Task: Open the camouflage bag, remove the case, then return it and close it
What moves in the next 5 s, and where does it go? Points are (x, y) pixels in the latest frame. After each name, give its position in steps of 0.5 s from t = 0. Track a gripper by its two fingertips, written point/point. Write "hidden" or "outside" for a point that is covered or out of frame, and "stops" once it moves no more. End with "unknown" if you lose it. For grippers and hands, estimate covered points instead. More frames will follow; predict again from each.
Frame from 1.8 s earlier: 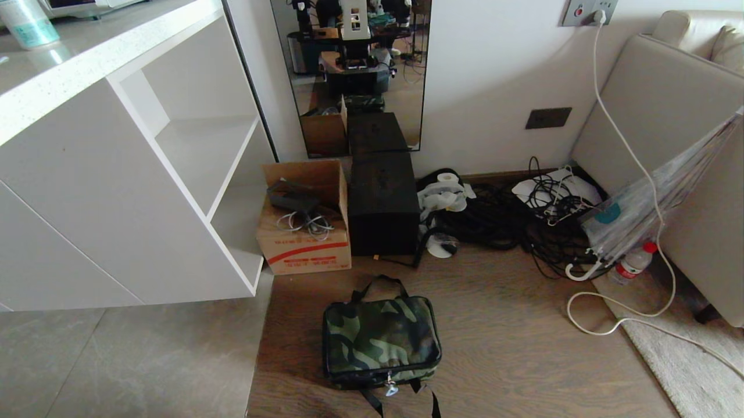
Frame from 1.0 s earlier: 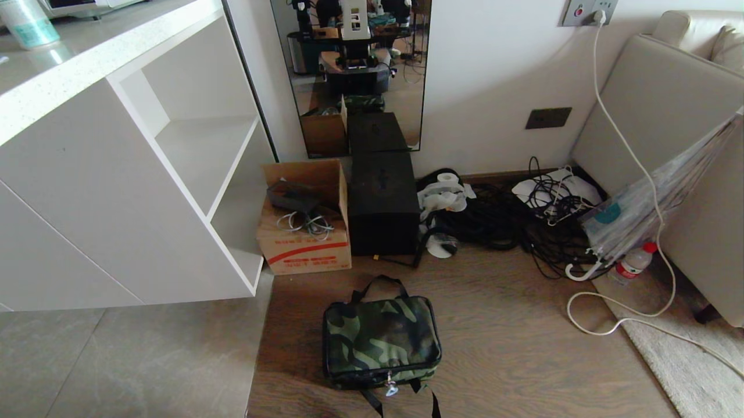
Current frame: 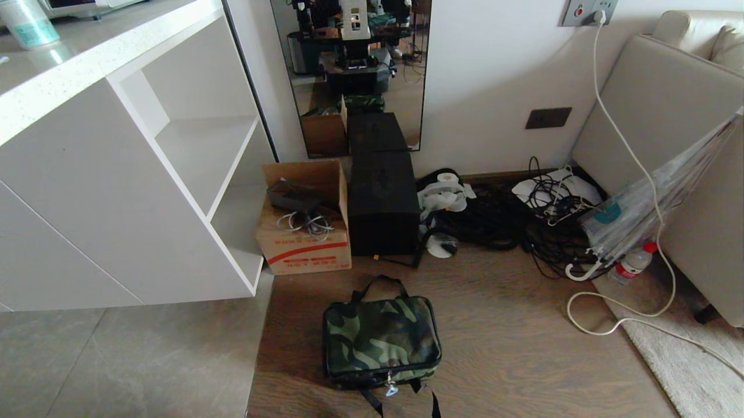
camouflage bag: (381, 341) (381, 341) (381, 341) (381, 339) (381, 336) (381, 330) (381, 315) (380, 301) (380, 290) (380, 280) (380, 279)

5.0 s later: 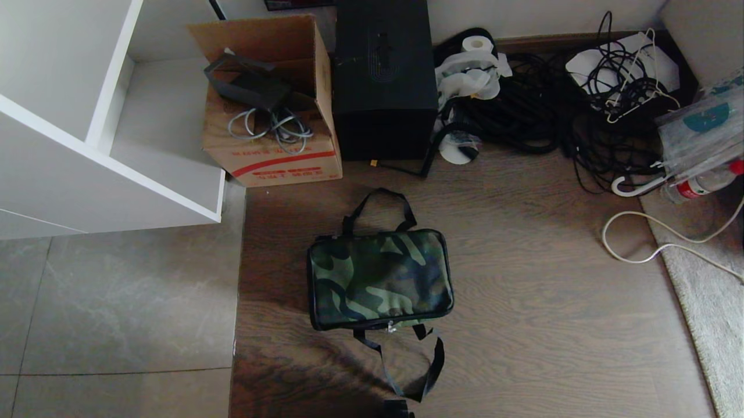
camouflage bag: (380, 279) (380, 272) (380, 269) (380, 269) (380, 270) (379, 270) (382, 270) (385, 269) (407, 269) stops

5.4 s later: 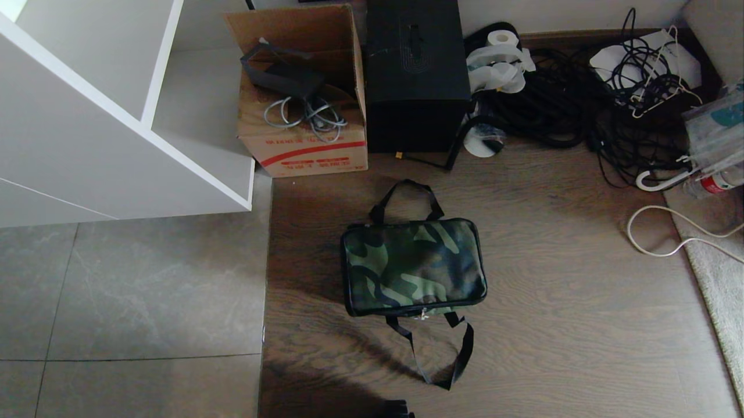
robot's right gripper: outside outside outside outside outside (606, 379)/(607, 379) (521, 307)/(521, 307) (538, 340)/(539, 340) (537, 329)/(538, 329) (505, 323)/(506, 323) (450, 331)/(451, 331)

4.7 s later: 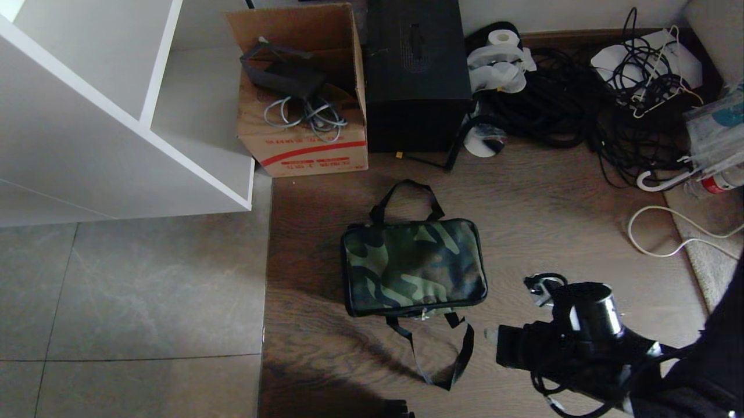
robot's right gripper: (485, 322)/(486, 322) (439, 338)/(443, 337) (416, 338)/(443, 338) (396, 309)/(432, 306) (396, 312)/(435, 304) (397, 317)/(437, 309) (405, 318)/(430, 313) (420, 316)/(421, 316) (434, 317)/(435, 316) (434, 316)/(439, 316) (411, 318)/(437, 312)

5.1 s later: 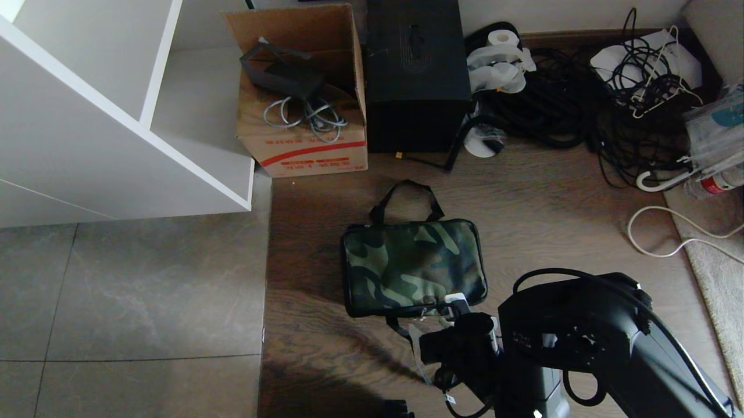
robot's right gripper: (409, 321)/(438, 314) (400, 317)/(435, 310) (404, 311)/(425, 307) (415, 309)/(416, 309) (431, 317)/(432, 317) (438, 311)/(439, 311) (406, 308)/(430, 302) (399, 314)/(431, 304) (401, 320)/(437, 309) (395, 312)/(432, 302) (400, 313)/(427, 304)

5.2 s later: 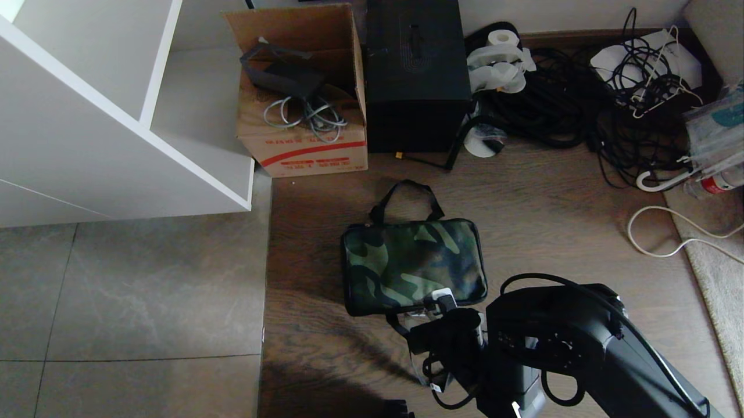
robot's right gripper: (405, 311)/(424, 306) (416, 308)/(417, 308) (424, 314)/(425, 313) (440, 312)/(441, 312) (450, 302)/(452, 302) (459, 302)/(460, 302) (469, 304)/(470, 304) (476, 298)/(478, 298) (485, 296)/(487, 296) (497, 295)/(499, 295) (502, 291)/(503, 291)

